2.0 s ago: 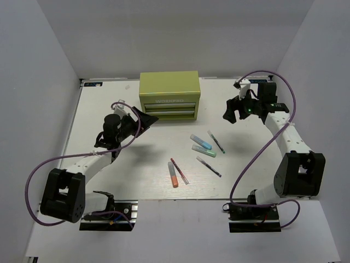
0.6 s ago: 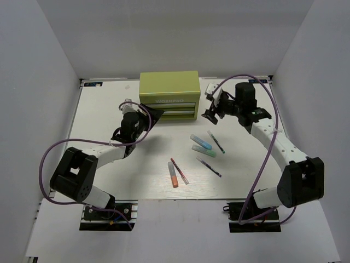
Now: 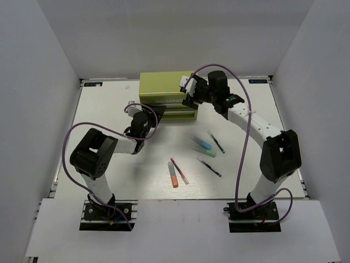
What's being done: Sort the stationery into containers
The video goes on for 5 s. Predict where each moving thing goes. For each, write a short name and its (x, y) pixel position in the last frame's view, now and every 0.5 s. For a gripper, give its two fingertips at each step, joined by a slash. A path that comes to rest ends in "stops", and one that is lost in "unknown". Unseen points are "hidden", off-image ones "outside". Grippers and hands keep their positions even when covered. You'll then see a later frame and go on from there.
robot's left gripper: (161, 113)/(165, 106) (165, 110)/(168, 103) (166, 108)/(168, 103) (163, 107)/(163, 103) (163, 104)/(163, 103) (164, 107)/(163, 106) (163, 114)/(163, 113) (162, 120)/(163, 119) (157, 122)/(159, 116) (154, 137)/(162, 131) (150, 150)/(163, 144)
robot's right gripper: (184, 100)/(190, 84) (184, 100)/(189, 86) (185, 100)/(189, 87) (184, 100)/(189, 87) (184, 100)/(189, 87) (185, 100)/(189, 87) (185, 99)/(190, 86) (185, 100)/(191, 85) (190, 110)/(196, 93) (203, 138)/(205, 132) (202, 145)/(205, 138)

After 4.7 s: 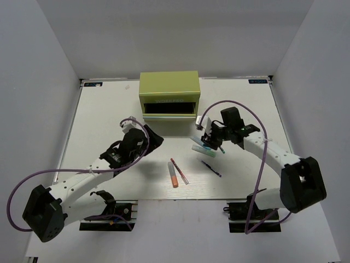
blue highlighter: (201, 142) (201, 142) (201, 143) (193, 125) (181, 110) (177, 110) stops
robot's left gripper: (151, 145)/(162, 139) (150, 152)/(163, 145) (151, 152)/(164, 146) (153, 157)/(167, 151) (155, 163)/(170, 160) (160, 168)/(175, 166) (166, 172)/(178, 171) (168, 173)/(173, 173) (167, 159)/(172, 160) (172, 113)/(175, 117) (173, 94)/(175, 98)
robot's right gripper: (203, 145)/(205, 136) (202, 145)/(206, 138) (201, 143)/(203, 140) (198, 131)/(199, 126) (180, 107)/(181, 102) (178, 109)/(180, 100) (196, 113)/(198, 107) (203, 122)/(209, 113) (206, 133)/(212, 124) (207, 140)/(213, 130) (208, 143)/(213, 133)

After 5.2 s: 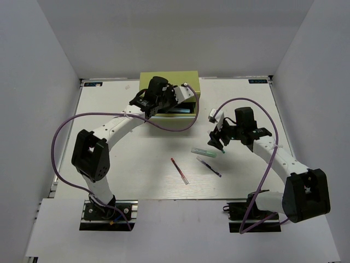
green highlighter: (204, 151) (204, 151) (204, 151) (204, 151) (202, 148) (192, 120) (176, 110) (175, 109) hidden hidden hidden
robot's left gripper: (173, 98)/(175, 102) (172, 98)/(178, 112) (163, 82)/(176, 97) (143, 131)/(159, 130) (136, 150)/(148, 140) (143, 158)/(154, 147) (145, 161)/(154, 148) (146, 161)/(155, 148) (147, 160)/(157, 148) (151, 151)/(159, 140) (157, 138)/(163, 126)
robot's right gripper: (208, 143)/(213, 132) (207, 144)/(212, 133) (207, 149)/(209, 138) (204, 154)/(206, 142) (204, 150)/(204, 148) (191, 117)/(192, 112) (177, 111)/(177, 106) (175, 110)/(175, 106) (173, 126)/(173, 126) (174, 113)/(174, 113) (176, 107)/(176, 107)

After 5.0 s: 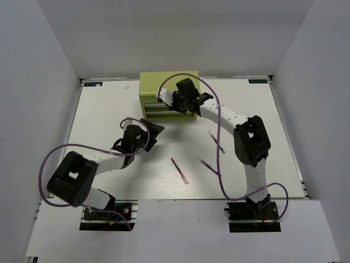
green pen: (216, 142) (216, 142) (216, 142) (216, 142) (216, 142) (216, 142) (216, 142) (216, 142) (216, 142) (216, 145) (191, 119)
robot's left gripper: (156, 139)/(163, 128) (164, 122)/(167, 112) (167, 116)/(168, 110) (167, 112)/(167, 108) (166, 115)/(167, 112) (165, 125)/(166, 122) (162, 127)/(167, 119) (156, 136)/(163, 128) (157, 149)/(168, 142) (163, 159)/(175, 154) (163, 162)/(175, 160)
robot's right gripper: (176, 107)/(176, 107) (180, 113)/(180, 111) (185, 112)/(186, 106) (183, 107)/(187, 96) (181, 101)/(186, 90) (181, 96)/(187, 85) (192, 108)/(198, 95) (210, 131)/(215, 126) (214, 145)/(219, 140) (214, 143)/(214, 143) (191, 115)/(191, 115)

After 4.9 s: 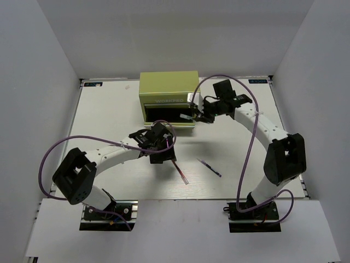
green pen: (194, 119) (177, 116) (177, 120) stops
red pen: (180, 171) (180, 171) (180, 171) (180, 171) (180, 171) (183, 132) (175, 112) hidden hidden hidden hidden
purple pen: (209, 167) (209, 167) (209, 167) (209, 167) (209, 167) (209, 167) (209, 167) (209, 167) (209, 167) (209, 165) (207, 150)
robot's left gripper: (163, 162)/(175, 159) (165, 162)/(176, 157) (173, 165)/(181, 158) (177, 168)/(184, 164) (179, 168)/(179, 167) (183, 127)/(184, 127) (168, 109)/(168, 108) (165, 111)/(167, 103) (165, 115)/(169, 108) (143, 140)/(151, 132) (136, 156)/(144, 148)
robot's right gripper: (196, 120)/(196, 120) (179, 116)/(179, 111) (186, 118)/(187, 113) (198, 127)/(200, 123) (203, 134)/(210, 122) (208, 139)/(217, 126) (212, 143)/(214, 139) (209, 157)/(216, 144) (207, 167)/(212, 156) (205, 163)/(206, 161) (201, 149)/(201, 149)

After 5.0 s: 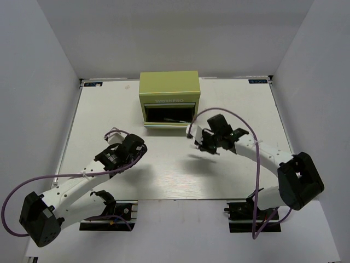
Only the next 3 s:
purple pen: (207, 150) (183, 118) (172, 121) hidden hidden hidden hidden
robot's left gripper: (136, 156)/(144, 148) (136, 159)/(144, 150) (136, 159)/(143, 151) (135, 160)/(143, 152) (134, 161)/(142, 152) (135, 161)/(142, 152) (138, 156)/(150, 145)
robot's right gripper: (201, 149)/(201, 149) (181, 117)/(181, 117) (172, 114)/(172, 111) (170, 131)/(170, 131) (174, 121)/(174, 121) (177, 115)/(177, 115) (178, 131)/(186, 115)

